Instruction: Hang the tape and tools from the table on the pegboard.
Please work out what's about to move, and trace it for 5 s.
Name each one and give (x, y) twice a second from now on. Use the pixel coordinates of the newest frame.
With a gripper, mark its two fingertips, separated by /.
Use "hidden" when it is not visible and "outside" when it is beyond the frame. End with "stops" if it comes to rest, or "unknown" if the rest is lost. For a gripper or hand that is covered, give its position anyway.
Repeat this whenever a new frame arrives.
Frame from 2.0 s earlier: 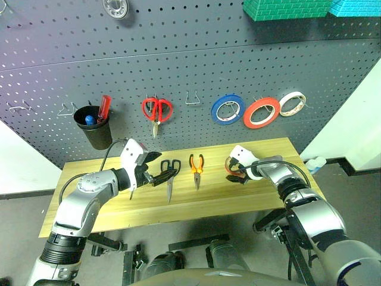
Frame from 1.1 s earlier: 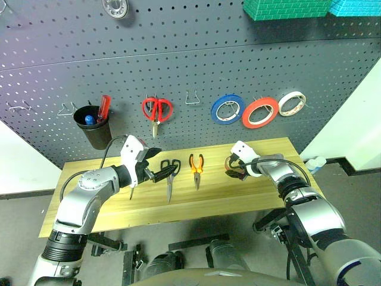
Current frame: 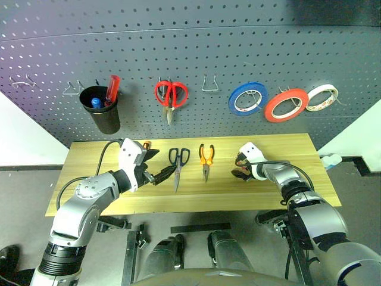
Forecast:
small red tape roll: (247, 163) (245, 159) (243, 154) (244, 150) (260, 145) (264, 129) (268, 113) (267, 99) (263, 102) (260, 105) (258, 108)
orange-handled pliers: (206, 161) (206, 161) (206, 161) (207, 160) (205, 161) (198, 162) (191, 163) (185, 164) (189, 164) (192, 164) (194, 164)
blue-handled scissors: (178, 166) (178, 166) (178, 166) (179, 166) (177, 167) (171, 169) (164, 172) (159, 174) (162, 173) (165, 172) (167, 172)
left gripper: (160, 150)/(177, 166) (158, 148)/(176, 163) (156, 145)/(174, 161) (154, 140)/(172, 155) (158, 136)/(175, 151) (159, 139)/(175, 156) (160, 142)/(176, 160) (161, 145)/(176, 164) (160, 146)/(175, 165) stops
right gripper: (236, 162)/(231, 172) (236, 160)/(232, 168) (237, 157)/(233, 162) (239, 153)/(235, 155) (254, 148)/(250, 150) (257, 133)/(253, 135) (260, 118)/(256, 120) (258, 103)/(254, 105) (257, 103)/(251, 106) (256, 103)/(248, 107) (258, 104)/(243, 112)

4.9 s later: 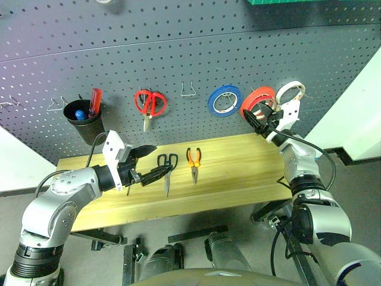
small red tape roll: (258, 108) (260, 108) (260, 108) (271, 110) (282, 111) (294, 112) (298, 111) (299, 111) (299, 111) (300, 110) (302, 109)
orange-handled pliers: (194, 164) (195, 164) (193, 164) (200, 164) (205, 163) (209, 161) (210, 159) stops
blue-handled scissors: (167, 172) (168, 172) (167, 172) (173, 170) (178, 168) (182, 165) (182, 163) stops
left gripper: (157, 147)/(173, 167) (157, 147)/(173, 167) (156, 145)/(171, 164) (148, 148)/(165, 165) (141, 149)/(158, 165) (139, 151)/(158, 166) (139, 152)/(158, 168) (135, 153)/(154, 170) stops
right gripper: (258, 102)/(243, 110) (257, 112)/(240, 121) (256, 115)/(239, 125) (238, 127)/(224, 137) (226, 130)/(208, 137) (215, 136)/(201, 147) (212, 140)/(202, 154) (211, 141)/(203, 156) (210, 143)/(202, 157) (208, 144)/(201, 158) (209, 148)/(203, 159)

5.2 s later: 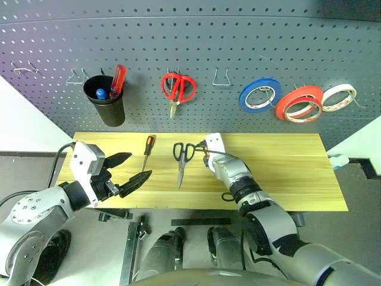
small red tape roll: (303, 109) (304, 109) (304, 109) (303, 108) (304, 108) (302, 107) (291, 107) (272, 109) (258, 110) (265, 112) (282, 116)
orange-handled pliers: (210, 157) (211, 156) (214, 155) (218, 156) (219, 148) (219, 131) (221, 99) (222, 69) (207, 65) (195, 56) (189, 50)
blue-handled scissors: (182, 161) (182, 161) (183, 161) (182, 160) (182, 160) (181, 161) (177, 163) (170, 169) (164, 173) (169, 171) (179, 170)
left gripper: (132, 154)/(152, 170) (132, 154)/(152, 170) (131, 152)/(151, 169) (130, 150)/(149, 166) (130, 145)/(149, 162) (126, 138)/(144, 154) (128, 130)/(146, 147) (131, 128)/(149, 145) (131, 130)/(149, 147) (129, 137)/(148, 154) (126, 143)/(147, 159)
right gripper: (209, 150)/(204, 159) (210, 151)/(205, 158) (214, 151)/(208, 157) (219, 152)/(211, 159) (223, 147)/(214, 150) (224, 131)/(214, 136) (226, 101)/(215, 106) (226, 72)/(214, 75) (212, 69)/(199, 72) (202, 59)/(186, 62) (197, 54)/(181, 57)

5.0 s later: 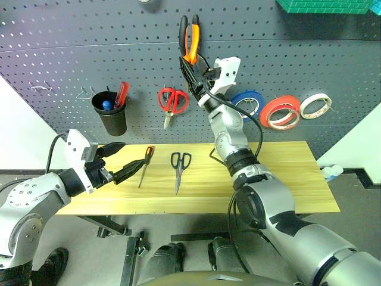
small red tape roll: (283, 117) (288, 117) (289, 117) (289, 116) (291, 114) (294, 112) (295, 111) (295, 111) (294, 111) (291, 109) (296, 106)
orange-handled pliers: (189, 50) (208, 48) (210, 53) (213, 63) (217, 74) (218, 81) (218, 79) (218, 79) (218, 79) (217, 77) (219, 72)
blue-handled scissors: (180, 170) (181, 169) (181, 169) (181, 167) (181, 165) (181, 164) (181, 163) (181, 163) (181, 163) (179, 163) (179, 161)
left gripper: (126, 144)/(146, 160) (127, 144)/(148, 160) (125, 147)/(145, 164) (123, 149)/(143, 166) (122, 149)/(142, 166) (122, 151)/(142, 168) (122, 151)/(142, 168) (125, 147)/(144, 164) (134, 144)/(153, 159) (142, 144)/(162, 155) (147, 147)/(174, 148)
right gripper: (196, 54)/(180, 57) (214, 51)/(198, 53) (216, 55)/(200, 58) (220, 63)/(204, 67) (224, 72)/(207, 77) (231, 68)/(204, 75) (235, 51)/(205, 58) (247, 33)/(216, 41) (251, 72)/(233, 87) (244, 129)/(240, 151) (235, 137)/(235, 159)

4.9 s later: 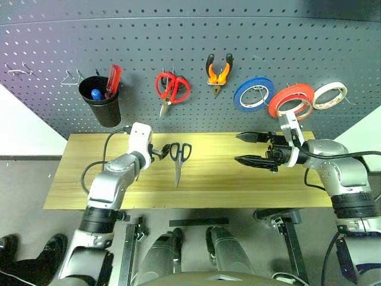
small red tape roll: (294, 108) (302, 99) (302, 98) (302, 97) (302, 95) (301, 93) (300, 92) (301, 92) (298, 92) (295, 94) (288, 99)
orange-handled pliers: (218, 74) (222, 64) (222, 62) (221, 59) (220, 57) (218, 55) (217, 54) (217, 54) (216, 55) (214, 60) (210, 68)
blue-handled scissors: (179, 161) (179, 157) (178, 156) (177, 155) (176, 154) (174, 153) (171, 152) (174, 148) (178, 146) (171, 138) (161, 120)
left gripper: (142, 145)/(170, 145) (167, 157)/(193, 158) (169, 157)/(189, 158) (170, 157)/(185, 158) (170, 157)/(181, 158) (169, 156)/(178, 156) (168, 154)/(174, 155) (171, 150)/(175, 152) (173, 147)/(177, 150) (165, 138)/(170, 143) (154, 120)/(162, 127)
right gripper: (236, 136)/(235, 159) (234, 139)/(238, 161) (236, 138)/(238, 162) (238, 137)/(239, 162) (239, 136)/(239, 161) (239, 133)/(238, 159) (239, 131)/(238, 156) (239, 128)/(237, 152) (238, 125)/(237, 149) (241, 122)/(238, 145) (242, 119)/(239, 142)

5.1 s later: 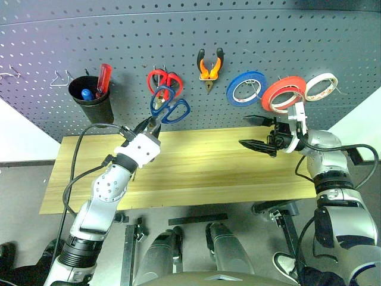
small red tape roll: (287, 99) (285, 99) (285, 99) (284, 99) (284, 99) (284, 100) (288, 101) (295, 99) (299, 93) (299, 88) (301, 86)
orange-handled pliers: (210, 70) (209, 70) (208, 70) (207, 71) (207, 71) (208, 71) (213, 70) (217, 66) (218, 58) (216, 50) (215, 47)
blue-handled scissors: (160, 116) (154, 112) (153, 109) (155, 106) (168, 93) (161, 94) (166, 92) (173, 90) (171, 83) (167, 78) (163, 76)
left gripper: (152, 117)/(160, 123) (146, 113)/(154, 120) (145, 111)/(154, 117) (147, 108)/(154, 114) (138, 101)/(164, 116) (134, 131)/(158, 143) (110, 151)/(139, 154) (101, 145)/(130, 146) (106, 144)/(135, 144) (116, 142)/(141, 142) (124, 141)/(141, 141)
right gripper: (242, 118)/(239, 141) (242, 119)/(238, 142) (241, 119)/(238, 142) (239, 121)/(236, 147) (239, 119)/(239, 146) (241, 115)/(244, 142) (235, 122)/(239, 150) (234, 129)/(238, 158) (236, 135)/(240, 165) (238, 135)/(242, 165) (240, 135)/(243, 164)

